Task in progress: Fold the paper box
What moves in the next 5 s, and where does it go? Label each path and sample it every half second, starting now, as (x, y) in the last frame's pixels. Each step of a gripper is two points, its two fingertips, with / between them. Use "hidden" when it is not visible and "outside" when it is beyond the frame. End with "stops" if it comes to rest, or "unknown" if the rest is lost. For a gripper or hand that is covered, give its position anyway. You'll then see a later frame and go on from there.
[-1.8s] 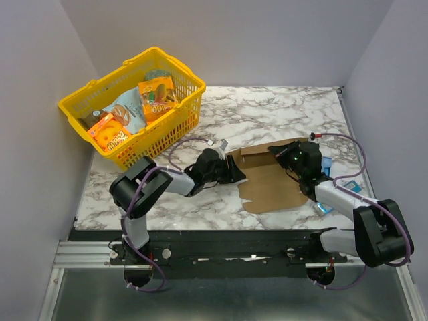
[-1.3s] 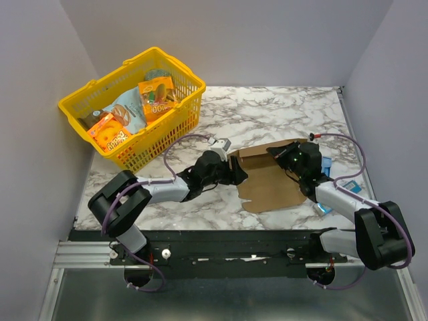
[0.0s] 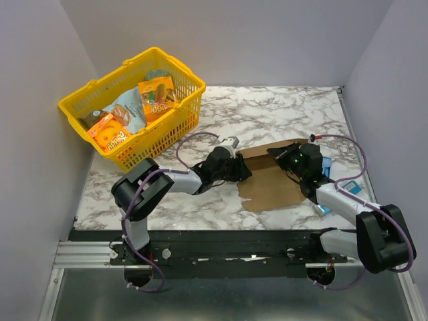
brown cardboard box: (272, 173) (271, 173) (270, 174) (269, 175) (269, 175) (270, 175) (271, 175) (271, 176) (273, 179) (274, 182) (274, 183)
robot's left gripper: (244, 172)/(251, 173) (248, 171)/(255, 172) (238, 165)/(252, 171) (210, 144)/(224, 147) (210, 157)/(222, 158) (224, 162)/(235, 166) (231, 163)/(242, 168) (235, 163)/(246, 169) (239, 164)/(248, 172) (238, 168)/(247, 177) (240, 169)/(248, 177)
robot's right gripper: (269, 150)/(269, 150) (269, 150)/(269, 150) (269, 151)/(269, 151) (269, 152)/(269, 152) (269, 152)/(269, 152) (269, 152)/(269, 152) (269, 152)/(269, 152) (270, 152)/(270, 152) (272, 157)/(272, 157) (275, 159)/(275, 159) (277, 161)/(277, 161)

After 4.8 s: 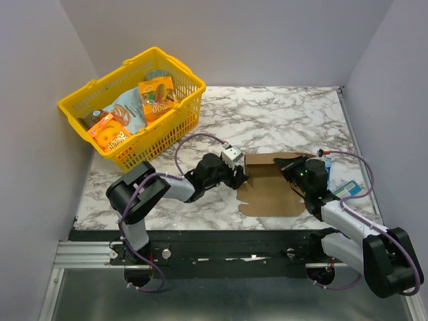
brown cardboard box: (274, 183) (274, 185) (274, 185) (274, 185) (274, 185) (274, 185) (274, 185) (270, 183) (267, 183) stops
robot's left gripper: (239, 168)/(248, 177) (243, 168)/(249, 175) (245, 165)/(251, 172) (244, 164)/(251, 171) (245, 162)/(252, 169) (244, 163)/(253, 170) (244, 164)/(254, 171) (243, 162)/(250, 166) (244, 162)/(245, 162) (242, 160)/(243, 160) (240, 159)/(241, 159)

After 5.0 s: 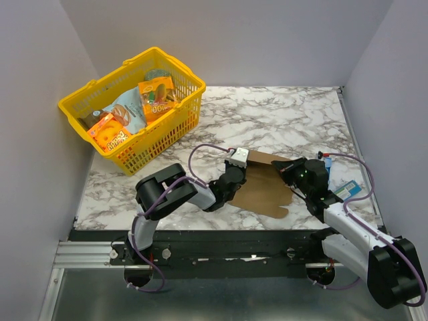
brown cardboard box: (265, 181) (264, 181) (263, 180) (264, 180) (266, 182) (266, 181) (264, 182) (257, 178) (239, 170) stops
robot's left gripper: (240, 159)/(241, 159) (237, 158)/(241, 159) (232, 156)/(243, 158) (229, 154)/(245, 157) (231, 153)/(246, 156) (239, 153)/(246, 155) (237, 153)/(244, 155) (221, 153)/(229, 154) (203, 156)/(211, 158) stops
robot's right gripper: (275, 162)/(275, 162) (274, 163)/(274, 163) (275, 162)/(275, 162) (275, 162)/(275, 162) (275, 163)/(275, 163) (275, 163)/(275, 163) (276, 163)/(276, 163) (272, 161)/(278, 169) (260, 142)/(271, 149) (255, 146)/(264, 149) (251, 145)/(261, 149)

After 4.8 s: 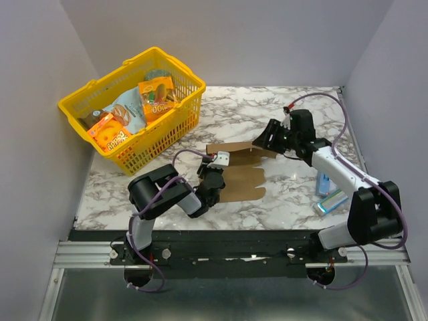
brown cardboard box: (237, 170) (236, 167) (235, 166) (235, 166) (234, 166) (234, 167) (233, 173) (237, 180) stops
robot's left gripper: (204, 157)/(212, 158) (205, 157)/(213, 158) (205, 159)/(211, 160) (208, 173)/(214, 175) (201, 150)/(218, 153) (200, 163)/(216, 165) (205, 158)/(208, 159) (212, 163)/(212, 163) (213, 167)/(213, 167) (211, 169)/(212, 169) (210, 169)/(211, 169)
robot's right gripper: (253, 143)/(263, 147) (248, 144)/(257, 148) (245, 142)/(256, 147) (251, 145)/(263, 149) (253, 141)/(266, 145) (253, 140)/(266, 143) (253, 140)/(265, 144) (253, 148)/(265, 154) (254, 157)/(265, 164) (249, 157)/(258, 164) (247, 157)/(251, 162)

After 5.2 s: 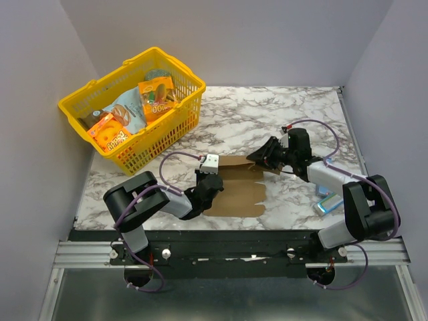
brown cardboard box: (237, 183) (237, 183) (237, 184) (236, 182) (236, 181) (235, 181) (234, 181) (234, 180) (227, 177) stops
robot's left gripper: (209, 169)/(210, 170) (209, 170)/(209, 170) (208, 167)/(208, 167) (208, 167)/(208, 167) (208, 167)/(208, 167) (208, 167)/(208, 167) (206, 167)/(206, 167) (204, 166)/(204, 166) (200, 164)/(200, 164) stops
robot's right gripper: (247, 157)/(250, 161) (247, 157)/(249, 159) (251, 166)/(258, 172) (257, 172)/(267, 177) (257, 173)/(266, 177) (255, 170)/(260, 172) (248, 172)/(249, 172) (238, 169)/(244, 170) (238, 177)/(251, 177) (259, 130)/(272, 133) (262, 154)/(272, 157)

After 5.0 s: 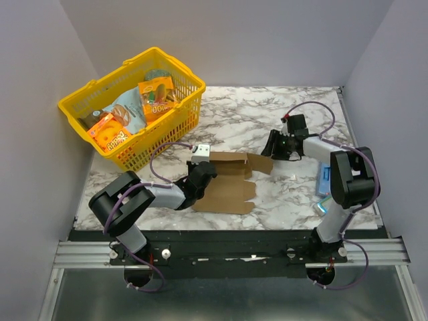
brown cardboard box: (227, 180) (227, 180) (226, 180) (225, 179) (226, 179) (227, 178) (232, 178) (235, 176) stops
robot's left gripper: (201, 165)/(201, 165) (201, 165)/(201, 165) (201, 165)/(201, 165) (201, 165)/(201, 165) (202, 165)/(202, 165) (202, 166)/(202, 166) (205, 167)/(205, 167) (209, 167)/(209, 167) stops
robot's right gripper: (261, 155)/(271, 158) (251, 171)/(259, 174) (246, 173)/(255, 174) (241, 171)/(249, 170) (239, 166)/(247, 164) (239, 162)/(246, 161) (247, 158)/(251, 158) (252, 155)/(254, 155) stops

